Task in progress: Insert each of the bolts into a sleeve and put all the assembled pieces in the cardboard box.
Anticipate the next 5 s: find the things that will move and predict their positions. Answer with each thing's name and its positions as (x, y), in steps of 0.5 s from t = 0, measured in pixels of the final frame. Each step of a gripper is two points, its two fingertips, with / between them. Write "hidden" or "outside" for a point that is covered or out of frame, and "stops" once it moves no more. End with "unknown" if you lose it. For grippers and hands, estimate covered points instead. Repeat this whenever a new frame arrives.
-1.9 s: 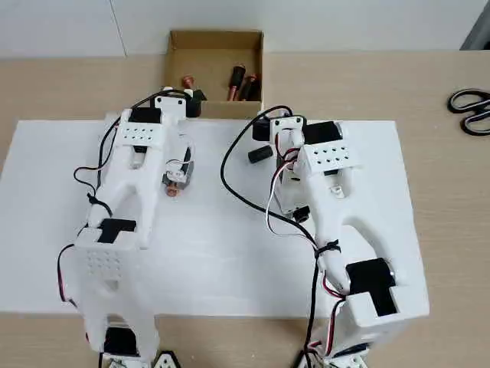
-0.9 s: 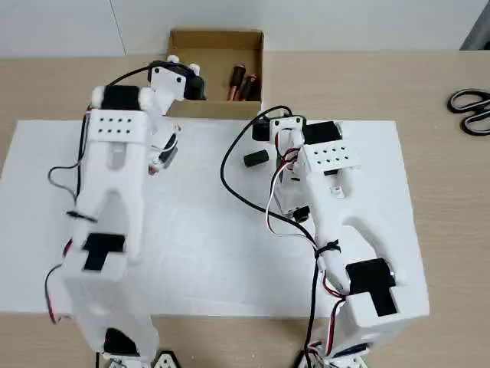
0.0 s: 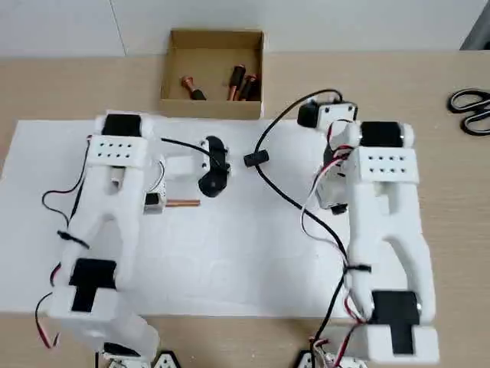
copper bolt: (173, 203) (178, 193) (181, 192) (181, 192) (181, 192) (181, 192) (181, 192) (181, 192) (179, 196) (172, 179) (164, 159)
left gripper: (154, 199)/(154, 210) (162, 189)/(162, 200) (161, 170)/(162, 190) (158, 182)/(164, 190) (156, 194)/(167, 190) (154, 203)/(170, 189) (157, 203)/(172, 189) (159, 202)/(174, 189) (162, 199)/(175, 189) (160, 171)/(173, 166) (155, 140)/(168, 139)
right gripper: (322, 169)/(338, 169) (336, 166)/(353, 166) (339, 168)/(356, 166) (339, 168)/(356, 166) (339, 168)/(356, 166) (339, 168)/(356, 166) (339, 168)/(356, 166) (339, 168)/(356, 166) (339, 168)/(356, 166) (326, 169)/(343, 167) (313, 179)/(331, 174)

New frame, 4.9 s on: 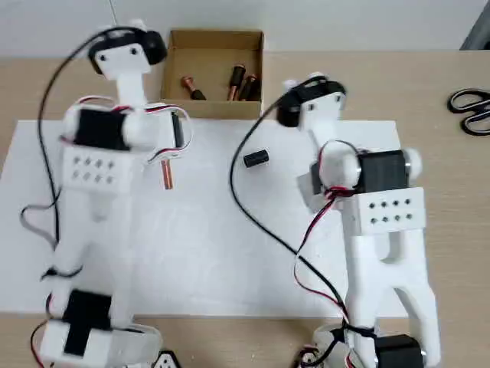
copper bolt: (165, 160) (156, 156) (187, 153) (219, 150) (245, 149) (252, 156) (258, 167) (261, 191) (262, 200) (261, 205) hidden
black sleeve: hidden (324, 207) (303, 207) (282, 208) (265, 208) (267, 209) (268, 209) hidden (263, 209) (263, 209) hidden
left gripper: (157, 143)/(171, 142) (145, 132)/(159, 130) (178, 136)/(193, 135) (211, 140)/(227, 139) (239, 145)/(255, 145) (247, 151)/(263, 152) (254, 162)/(269, 164) (255, 188)/(271, 191) (244, 188)/(268, 195) (196, 166)/(249, 173) (164, 165)/(217, 171)
right gripper: (313, 171)/(331, 167) (313, 210)/(333, 201) (292, 209)/(312, 201) (270, 208)/(291, 201) (254, 207)/(275, 201) (255, 208)/(277, 202) (257, 209)/(278, 202) (256, 208)/(278, 202) (253, 207)/(275, 202) (250, 193)/(272, 188) (245, 126)/(265, 123)

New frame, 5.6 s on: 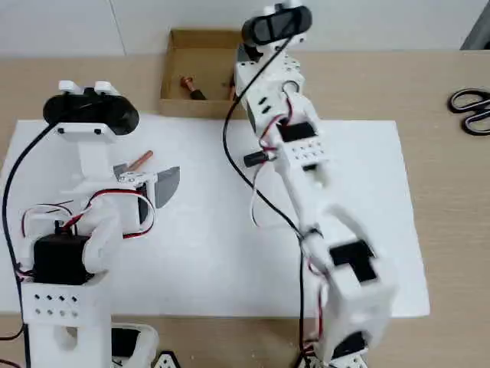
right gripper: (240, 46)/(256, 44) (222, 65)/(238, 62) (218, 70)/(239, 66) (235, 88)/(258, 84) (258, 110)/(280, 107) (259, 129)/(275, 119) (248, 144)/(255, 126) (249, 161)/(253, 142) (249, 164)/(254, 148) (252, 162)/(260, 151) (255, 160)/(268, 153)

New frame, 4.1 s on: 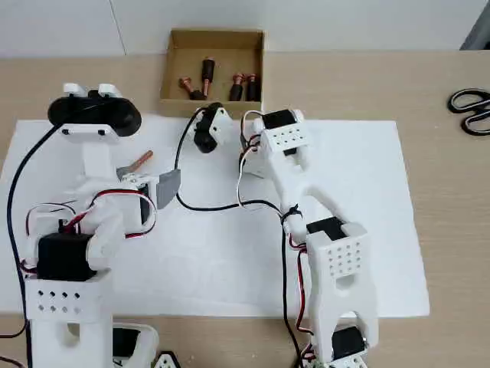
copper bolt: (131, 169) (133, 169) (135, 170) (136, 170) (136, 170) (136, 170) hidden (136, 170) hidden (135, 157) (147, 152)
thin white sheet: (193, 214) (194, 215) (195, 216) (196, 217) (196, 217) (196, 217) (196, 217) (192, 217) (174, 218) stops
left gripper: (127, 166)/(181, 169) (127, 166)/(181, 169) (127, 166)/(181, 169) (127, 166)/(181, 169) (128, 169)/(181, 172) (127, 172)/(179, 178) (121, 176)/(167, 182) (109, 166)/(139, 174) (114, 163)/(130, 168) (125, 157)/(136, 164) (139, 150)/(146, 160)
right gripper: (250, 164)/(254, 149) (252, 162)/(262, 151) (255, 160)/(270, 154) (251, 160)/(267, 156) (251, 161)/(266, 157) (268, 140)/(282, 137) (299, 128)/(314, 126) (315, 127)/(330, 127) stops

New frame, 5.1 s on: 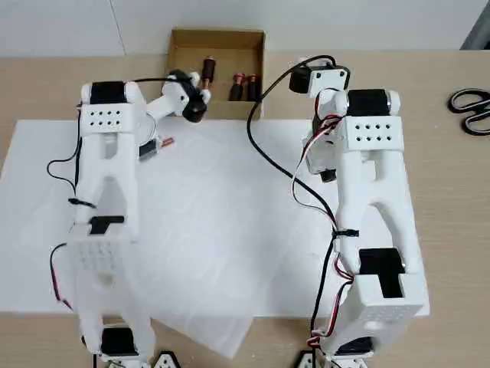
copper bolt: (150, 151) (162, 177) (175, 202) (176, 197) stops
left gripper: (142, 149)/(148, 159) (154, 173)/(157, 183) (166, 198)/(166, 208) (158, 182)/(158, 199) (130, 144)/(148, 160) (129, 181)/(155, 188) (137, 205)/(164, 199) (152, 210)/(172, 198) (163, 208)/(177, 195) (158, 204)/(173, 190) (160, 205)/(175, 192)
right gripper: (315, 127)/(330, 127) (327, 125)/(342, 125) (339, 122)/(354, 123) (339, 122)/(354, 123) (339, 122)/(354, 123) (339, 122)/(354, 123) (335, 122)/(350, 123) stops

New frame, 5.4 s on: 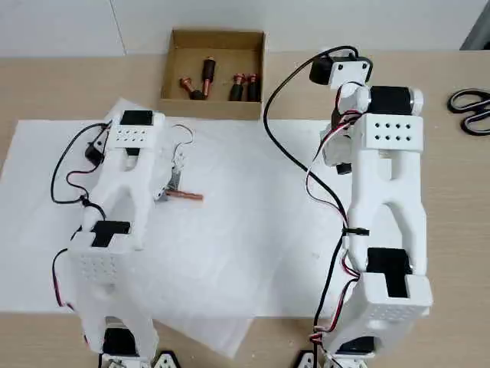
copper bolt: (177, 194) (168, 193) (150, 170) (137, 164) (131, 150) (151, 134) (173, 130) (199, 144) (225, 157) (241, 166) (244, 168)
black sleeve: hidden hidden hidden (329, 157) (321, 178) (294, 196) (275, 207) (269, 210) (264, 213) stops
left gripper: (162, 200)/(173, 189) (156, 190)/(168, 183) (142, 155)/(154, 153) (125, 143)/(139, 140) (115, 132)/(129, 127) (139, 123)/(156, 119) (165, 123)/(182, 120) (191, 138)/(209, 136) (218, 153)/(235, 153) (235, 162)/(252, 163) (238, 164)/(255, 165)
right gripper: (332, 122)/(348, 123) (333, 122)/(349, 122) (334, 128)/(350, 126) (320, 163)/(339, 157) (311, 183)/(330, 176) (283, 197)/(303, 192) (263, 206)/(285, 202) (258, 210)/(279, 204) (252, 213)/(274, 207) stops

